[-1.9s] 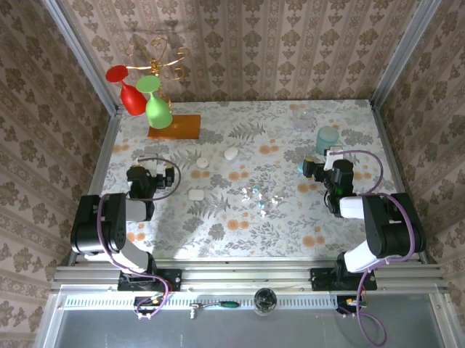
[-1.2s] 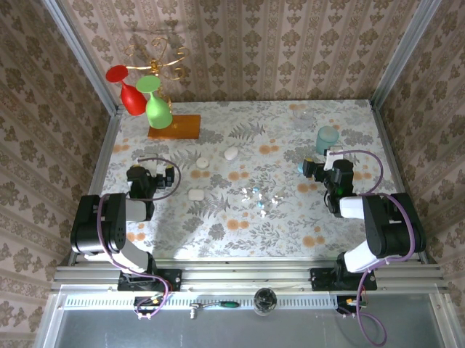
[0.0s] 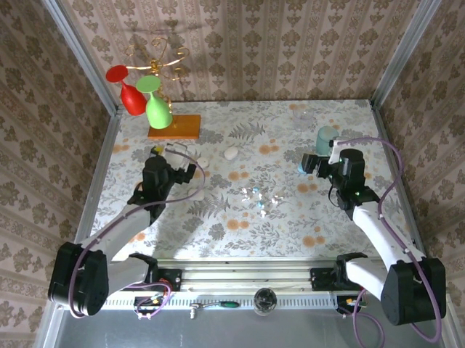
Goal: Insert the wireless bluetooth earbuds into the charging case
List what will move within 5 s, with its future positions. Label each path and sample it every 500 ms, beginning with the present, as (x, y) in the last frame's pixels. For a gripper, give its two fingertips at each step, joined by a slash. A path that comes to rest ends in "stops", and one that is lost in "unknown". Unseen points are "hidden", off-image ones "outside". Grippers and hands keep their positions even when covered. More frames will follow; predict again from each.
round white charging case: (203, 162) hidden hidden hidden hidden hidden hidden hidden (255, 173) (256, 172) (262, 163)
robot's left gripper: (164, 149)/(190, 159) (178, 153)/(199, 166) (185, 152)/(202, 163) (194, 158)/(208, 168) (198, 160)/(208, 168) (200, 162)/(208, 168) (221, 160)/(225, 171) (246, 165)/(247, 178) (252, 171)/(252, 183) (252, 168)/(253, 183) (235, 149)/(247, 169)
robot's right gripper: (307, 154)/(333, 155) (264, 177)/(286, 171) (248, 179)/(267, 171) (247, 179)/(267, 171) (247, 178)/(267, 171) (248, 176)/(269, 170) (261, 163)/(277, 165) (261, 170)/(270, 173) (254, 174)/(259, 175) (254, 172)/(256, 173) (269, 160)/(271, 159)

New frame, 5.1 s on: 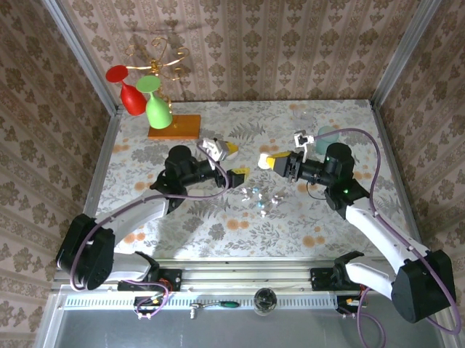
round white charging case: (264, 161) (255, 155) (248, 162) (248, 165) (248, 168) (244, 168) (237, 168) (233, 168) (232, 170) (234, 172) (235, 173)
robot's left gripper: (238, 150)/(249, 169) (252, 159)/(255, 178) (255, 165)/(256, 176) (255, 170)/(256, 175) (254, 173)/(255, 179) (248, 174)/(250, 180) (241, 171)/(243, 176) (235, 171)/(237, 176) (235, 173)/(237, 177) (236, 176)/(238, 180) (238, 178)/(240, 182)
robot's right gripper: (268, 159)/(270, 158) (257, 157)/(258, 155) (254, 163)/(254, 160) (254, 168)/(254, 161) (255, 155)/(264, 143) (275, 151)/(289, 149) (269, 181)/(284, 183) (259, 188)/(272, 187) (262, 190)/(276, 188) (266, 192)/(281, 192) (275, 195)/(282, 194)

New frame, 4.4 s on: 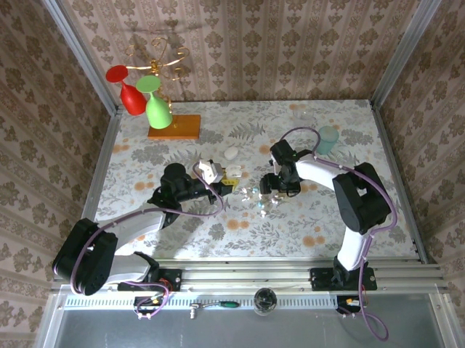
robot's right gripper: (265, 192)/(282, 192) (273, 194)/(282, 194) (282, 192)/(290, 192) (282, 189)/(293, 188) (282, 195)/(290, 193) (283, 196)/(290, 194) (282, 195)/(289, 193) (282, 193)/(287, 192) (282, 195)/(287, 194) (276, 175)/(280, 175) (270, 158)/(273, 157)

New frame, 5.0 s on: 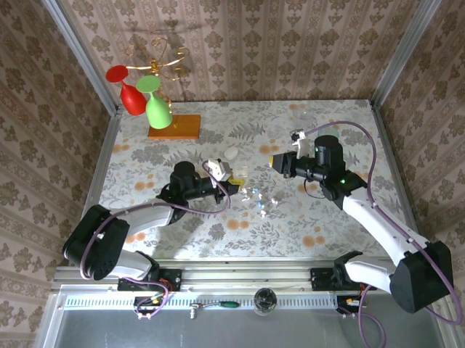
round white charging case: (240, 173) (243, 172) (246, 171) (248, 170) (249, 170) (249, 170) (249, 170) (238, 165) (226, 172) (222, 174) (222, 175)
robot's left gripper: (242, 177)/(244, 181) (249, 176)/(251, 180) (252, 174)/(254, 178) (254, 174)/(255, 178) (253, 173)/(255, 177) (254, 173)/(255, 178) (254, 175)/(255, 179) (245, 169)/(246, 173) (229, 174)/(231, 179) (225, 178)/(228, 182) (225, 178)/(228, 183)
robot's right gripper: (270, 158)/(273, 157) (257, 160)/(259, 158) (253, 164)/(255, 163) (252, 164)/(254, 162) (252, 167)/(254, 165) (252, 167)/(254, 165) (250, 170)/(257, 165) (264, 162)/(277, 159) (258, 183)/(270, 181) (259, 194)/(267, 191) (258, 196)/(265, 193)

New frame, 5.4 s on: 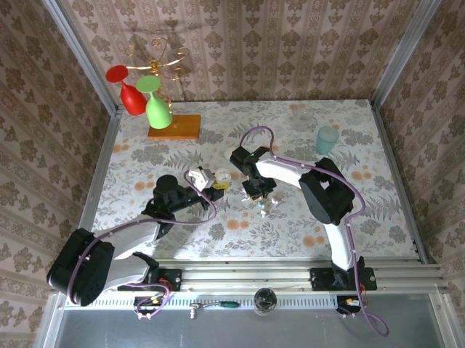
round white charging case: (223, 176) (224, 175) (227, 172) (235, 168) (244, 166) (244, 164) stops
white earbud: (260, 198) hidden hidden hidden hidden hidden hidden hidden hidden (246, 159) (245, 160)
robot's left gripper: (226, 179)/(228, 183) (226, 179)/(228, 183) (229, 177)/(231, 181) (238, 171)/(241, 174) (250, 167)/(252, 171) (250, 165)/(253, 169) (249, 164)/(252, 168) stops
robot's right gripper: (258, 196)/(265, 192) (259, 195)/(263, 193) (257, 174)/(262, 173) (254, 156)/(258, 155) (247, 156)/(251, 154) (246, 158)/(249, 156) (246, 158)/(250, 156) (246, 158)/(251, 156) (246, 159)/(251, 157) (246, 161)/(255, 157) (248, 158)/(257, 155)

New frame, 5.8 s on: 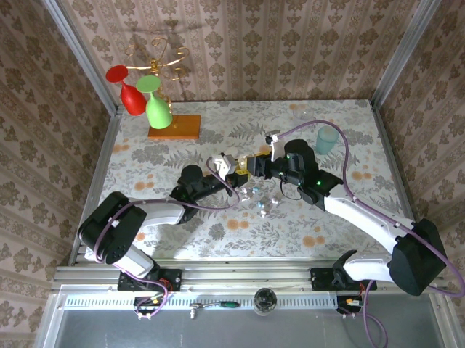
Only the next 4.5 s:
round white charging case: (243, 162) (238, 169) (239, 173) (238, 177) (239, 186) (241, 183) (247, 175) (253, 166) stops
white earbud: (244, 162) (240, 169) (240, 173) hidden hidden hidden hidden hidden hidden hidden
robot's left gripper: (249, 165)/(252, 169) (242, 172)/(244, 176) (242, 176)/(244, 180) (241, 177)/(243, 181) (242, 188)/(242, 194) (243, 188)/(244, 193) (243, 188)/(244, 193) (225, 170)/(233, 194) (206, 162)/(222, 182) (200, 163)/(217, 179)
robot's right gripper: (246, 159)/(255, 157) (248, 152)/(264, 148) (239, 162)/(258, 158) (247, 173)/(264, 165) (248, 194)/(252, 176) (242, 196)/(244, 184) (241, 190)/(242, 184) (251, 169)/(254, 166) (255, 170)/(259, 171) (253, 162)/(266, 166)

